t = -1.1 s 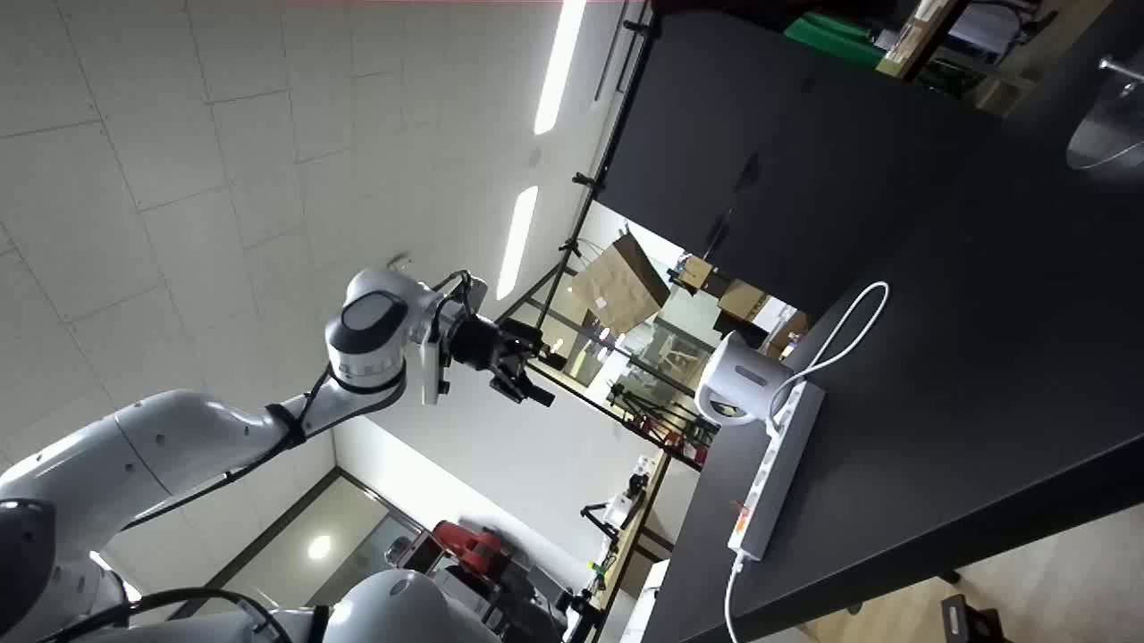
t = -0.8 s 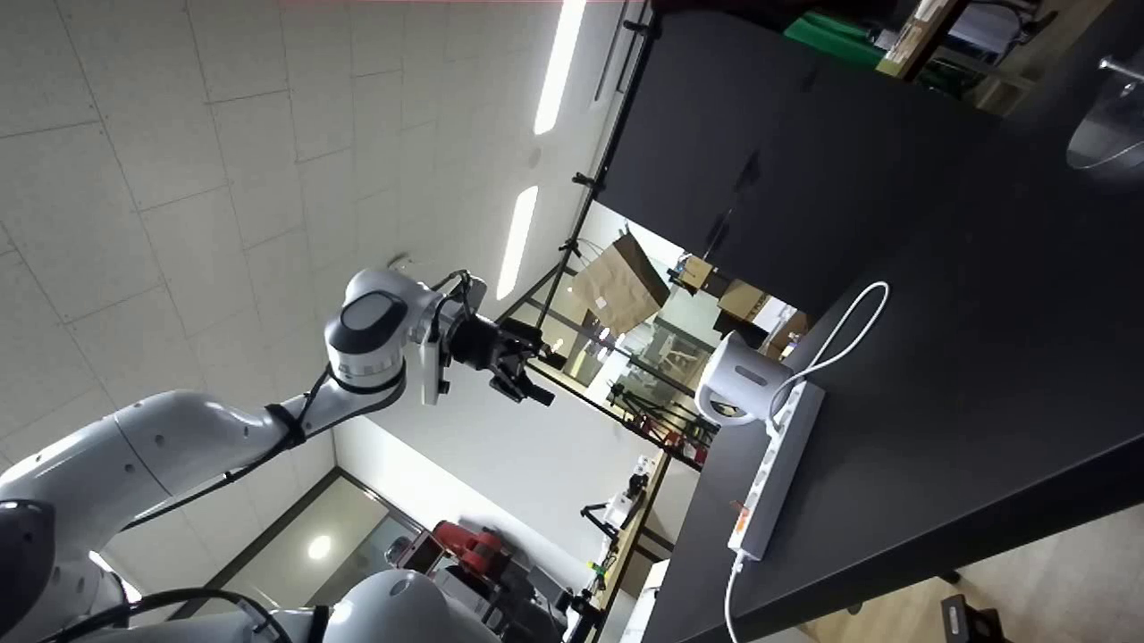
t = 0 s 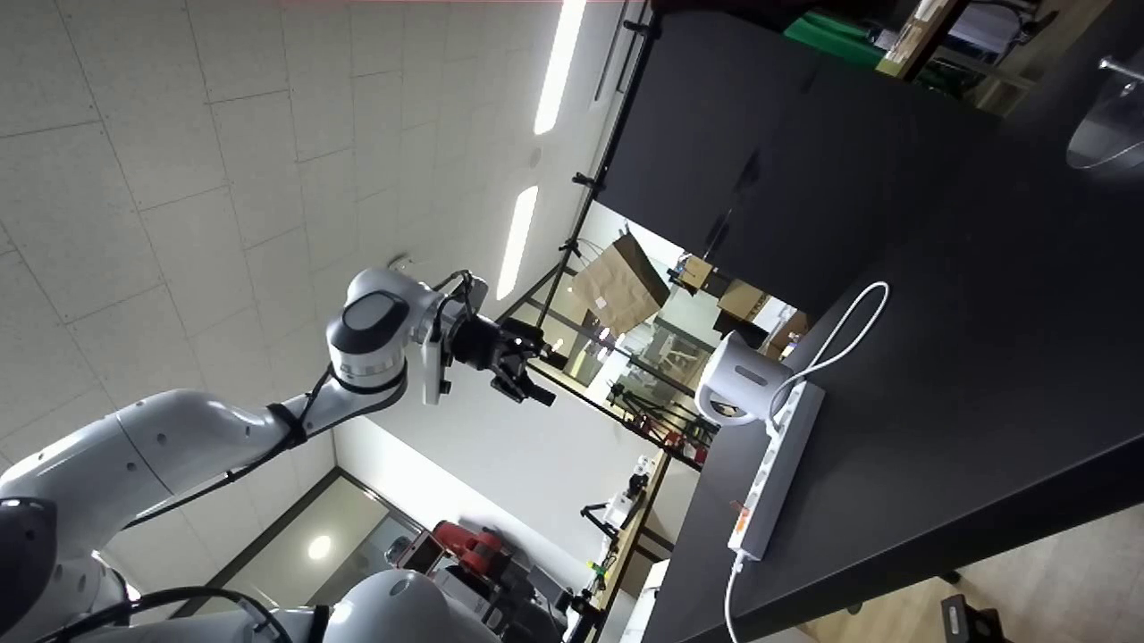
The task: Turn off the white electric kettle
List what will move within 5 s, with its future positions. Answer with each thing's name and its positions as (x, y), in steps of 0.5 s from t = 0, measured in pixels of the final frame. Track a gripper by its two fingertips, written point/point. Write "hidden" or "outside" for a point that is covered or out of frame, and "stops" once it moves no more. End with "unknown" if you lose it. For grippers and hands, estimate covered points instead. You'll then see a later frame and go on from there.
gripper: (563, 364)/(553, 399) (597, 349)/(585, 385) (627, 337)/(619, 371) (648, 350)/(641, 380) (647, 347)/(641, 377) (648, 348)/(642, 378) (669, 368)/(662, 391) (688, 378)/(680, 401) (692, 376)/(685, 400) (697, 376)/(690, 400) (702, 380)/(695, 404)

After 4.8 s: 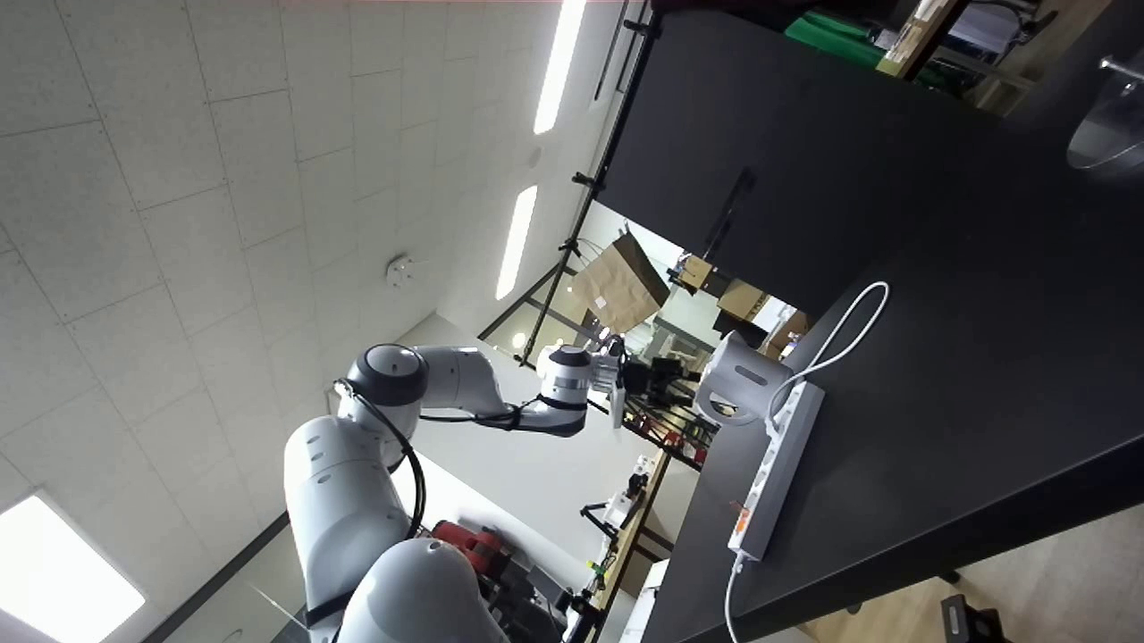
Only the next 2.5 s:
gripper: (700, 378)/(693, 402) (702, 380)/(696, 404) (708, 384)/(701, 408) (708, 386)/(701, 410) (681, 376)/(670, 400) (669, 372)/(659, 397)

